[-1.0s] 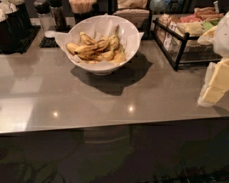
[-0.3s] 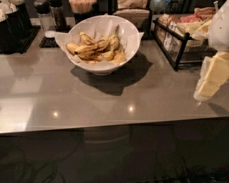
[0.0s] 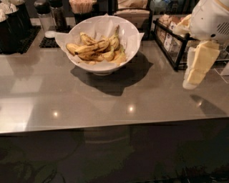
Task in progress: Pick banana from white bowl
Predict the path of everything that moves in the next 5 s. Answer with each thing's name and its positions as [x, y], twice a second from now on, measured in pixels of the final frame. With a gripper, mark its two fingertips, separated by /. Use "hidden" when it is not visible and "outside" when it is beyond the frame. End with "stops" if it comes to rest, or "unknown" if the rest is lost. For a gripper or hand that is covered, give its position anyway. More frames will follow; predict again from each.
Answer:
robot gripper with yellow fingers: [187, 87]/[174, 31] [174, 76]/[157, 26] [159, 67]/[140, 20] [143, 58]/[124, 15] [128, 50]/[108, 9] [123, 49]/[106, 7] [117, 51]/[99, 10] [109, 54]/[91, 15] [106, 58]/[88, 21] [104, 61]/[90, 31] [98, 57]/[91, 40]

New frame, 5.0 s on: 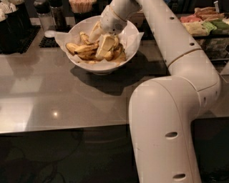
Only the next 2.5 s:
brown-spotted yellow banana: [93, 46] [93, 47] [92, 46] [92, 38] [91, 32] [95, 38]
robot gripper with yellow fingers: [98, 57]/[91, 40] [98, 55]/[92, 42] [97, 53]/[93, 41] [98, 46]/[95, 35] [99, 40]/[95, 29] [103, 48]/[99, 35]

